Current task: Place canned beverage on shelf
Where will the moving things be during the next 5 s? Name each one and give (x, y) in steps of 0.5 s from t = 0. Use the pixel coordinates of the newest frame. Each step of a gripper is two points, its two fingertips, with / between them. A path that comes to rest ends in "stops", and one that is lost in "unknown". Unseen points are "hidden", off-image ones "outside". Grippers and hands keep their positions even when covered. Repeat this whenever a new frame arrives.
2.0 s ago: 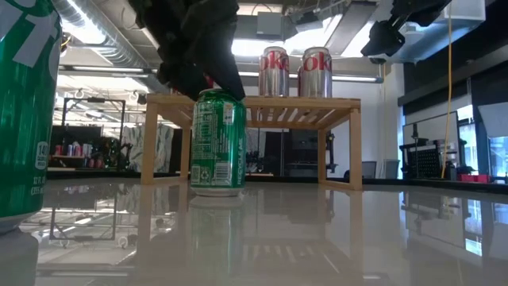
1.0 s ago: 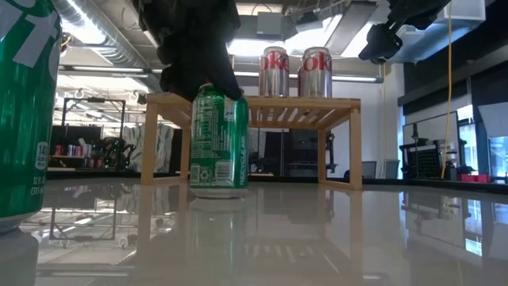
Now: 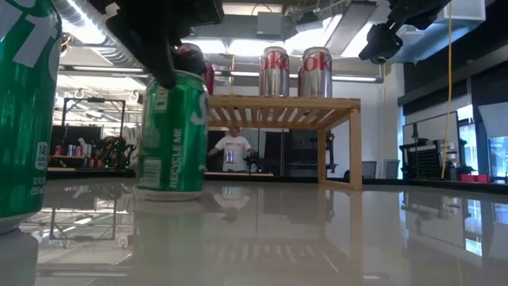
robot's left gripper: (188, 115)/(166, 97) (185, 116)/(152, 99) (191, 115)/(160, 97) (192, 122)/(160, 110) (197, 118)/(170, 109) (198, 114)/(171, 103) (227, 59)/(208, 32) (232, 38)/(212, 2) (221, 51)/outside (173, 76)/(207, 41) (166, 87)/(211, 61)

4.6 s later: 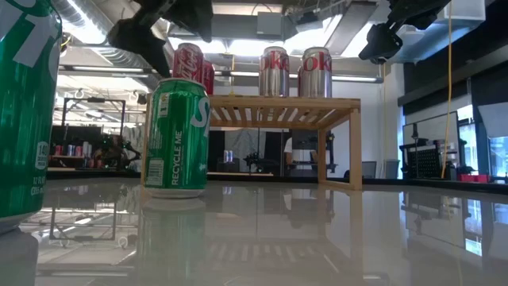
green Sprite can: (177, 138) (177, 138) (179, 138) (179, 138) (175, 138) (175, 138) (183, 136) (187, 135) (175, 134) (164, 133) (160, 133)
robot's left gripper: (168, 77)/(206, 44) (167, 90)/(213, 64) (163, 105)/(211, 83) (163, 110)/(211, 91) (159, 119)/(205, 102) (162, 117)/(199, 103) (182, 114)/(188, 94) (199, 109)/(175, 91) (191, 105)/(147, 85) (180, 107)/(133, 87) (183, 108)/(137, 90)
robot's right gripper: (387, 22)/(361, 57) (387, 22)/(361, 57) (387, 22)/(361, 57) (387, 22)/(361, 57) (387, 22)/(361, 57) (387, 22)/(361, 57) (387, 22)/(361, 57) (387, 22)/(361, 57) (373, 6)/(349, 43) outside/(332, 28) (351, 7)/(324, 48)

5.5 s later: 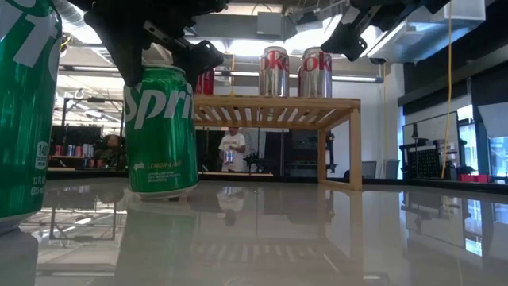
robot's left gripper: (183, 109)/(137, 89) (184, 112)/(133, 91) (192, 116)/(148, 101) (204, 91)/(178, 64) (200, 72)/(180, 32) (163, 82)/(163, 52) (162, 91)/(184, 68) (164, 116)/(187, 96) (166, 128)/(187, 109) (171, 126)/(182, 111) (183, 121)/(163, 102)
robot's right gripper: (351, 7)/(324, 48) (351, 7)/(324, 48) outside/(328, 33) outside/(335, 21) outside/(337, 24) outside/(339, 24) outside/(340, 26) stops

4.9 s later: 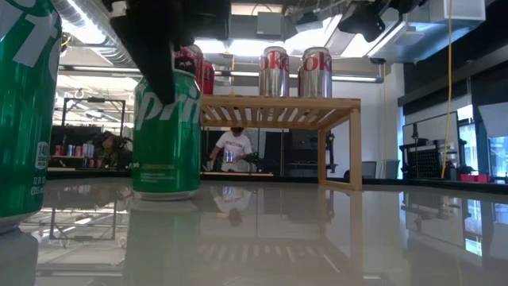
robot's left gripper: (182, 122)/(169, 105) (187, 119)/(155, 102) (189, 119)/(155, 103) (189, 119)/(157, 104) (190, 119)/(159, 105) (191, 121)/(159, 104) (200, 112)/(171, 94) (206, 81)/(194, 48) (180, 97)/(174, 69) (175, 115)/(166, 93) (179, 117)/(171, 95)

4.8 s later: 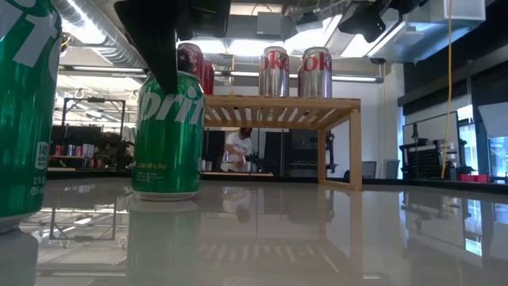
green Sprite can: (168, 135) (168, 135) (177, 128) (186, 120) (207, 91) (236, 46) (235, 51) (233, 56) (232, 60) (232, 63) (235, 64)
robot's left gripper: (179, 117)/(171, 94) (178, 117)/(170, 95) (178, 115)/(171, 97) (183, 111)/(178, 91) (210, 73)/(212, 47) (231, 37)/(237, 10) (234, 43)/(241, 21) (234, 45)/(242, 24) (226, 53)/(234, 36) (226, 57)/(235, 43) (227, 59)/(235, 46)

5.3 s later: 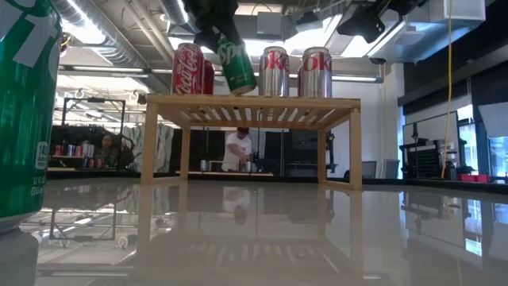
green Sprite can: (237, 64) (236, 65) (235, 67) (233, 67) (229, 66) (227, 67) (227, 68) (225, 70) stops
robot's left gripper: (230, 57)/(238, 45) (226, 58)/(234, 44) (230, 64)/(237, 50) (228, 66)/(235, 52) (224, 58)/(232, 45) (222, 63)/(230, 50) (222, 64)/(230, 49) (221, 65)/(230, 52) (221, 65)/(230, 52) stops

